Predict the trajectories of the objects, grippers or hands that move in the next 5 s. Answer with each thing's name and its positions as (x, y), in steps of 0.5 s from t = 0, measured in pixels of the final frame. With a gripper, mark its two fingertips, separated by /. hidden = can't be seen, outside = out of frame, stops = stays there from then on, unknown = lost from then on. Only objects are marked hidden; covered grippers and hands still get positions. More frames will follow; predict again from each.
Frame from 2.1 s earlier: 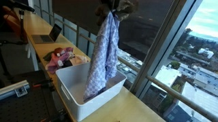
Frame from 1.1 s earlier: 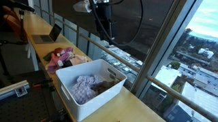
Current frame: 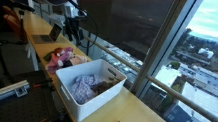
red plush radish with green leaves: (54, 54) (54, 54) (54, 54) (54, 55) (55, 55) (70, 50) (94, 48) (105, 58) (105, 69) (104, 78) (104, 80)
gripper: (80, 45)/(72, 41) (65, 45)/(57, 42) (61, 49)/(53, 45) (61, 53)/(55, 50) (61, 55)/(58, 54) (74, 47)/(73, 47) (99, 43)/(98, 43) (115, 55)/(113, 55) (112, 63)/(108, 60) (112, 57)/(103, 52) (97, 49)/(89, 45)

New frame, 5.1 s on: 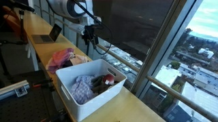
pink and purple cloth: (60, 60) (60, 60) (59, 60) (59, 61) (60, 62) (62, 62) (64, 62) (63, 63) (66, 59) (73, 50) (84, 28)
dark navy garment: (68, 64) (68, 64) (68, 64) (68, 64) (70, 64) (72, 64) (75, 64) (75, 64) (76, 59) (82, 52) (93, 34)
peach printed shirt: (78, 61) (78, 61) (78, 61) (79, 61) (80, 61) (82, 61) (83, 61) (83, 61) (86, 57) (91, 52) (103, 38)
cream cloth: (63, 66) (63, 66) (63, 66) (63, 66) (63, 66) (64, 66) (64, 66) (64, 66) (63, 67) (68, 67) (72, 66)
gripper: (95, 49)/(87, 45) (82, 52)/(74, 48) (73, 57)/(66, 54) (73, 62)/(66, 58) (73, 63)/(66, 60) (76, 68)/(70, 64) (76, 68)/(73, 66) (76, 67)/(75, 66) (79, 54)/(79, 54) (86, 44)/(86, 44) (98, 16)/(98, 16)

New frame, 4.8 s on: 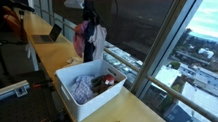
pink and purple cloth: (80, 37) (89, 16) (96, 8) (90, 23) (84, 41) (80, 62) (77, 77) hidden hidden hidden hidden
dark navy garment: (89, 43) (99, 22) (108, 17) (102, 30) (96, 46) (90, 65) (90, 73) (88, 73) (85, 75) stops
peach printed shirt: (98, 45) (109, 30) (114, 39) (106, 56) (100, 70) (99, 79) (97, 82) (92, 86) (90, 88) stops
gripper: (93, 29)/(93, 29) outside outside (112, 9)/(112, 9) (103, 32)/(103, 32) (99, 52)/(99, 52) (100, 60)/(96, 57) (99, 43)/(90, 39) (79, 48)/(71, 44) (80, 60)/(72, 56) (76, 71)/(68, 66)

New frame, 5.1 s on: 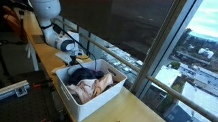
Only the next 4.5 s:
cream cloth: (68, 67) (67, 68) (70, 66) (83, 56) (96, 53) (98, 62) (95, 69) stops
gripper: (74, 72)/(67, 67) (72, 74)/(66, 70) (70, 71)/(68, 70) (81, 58)/(80, 58) (100, 51)/(99, 50) (99, 63)/(98, 62) (97, 69)/(93, 65) (99, 59)/(91, 53) (90, 49)/(81, 44) (87, 48)/(79, 43)

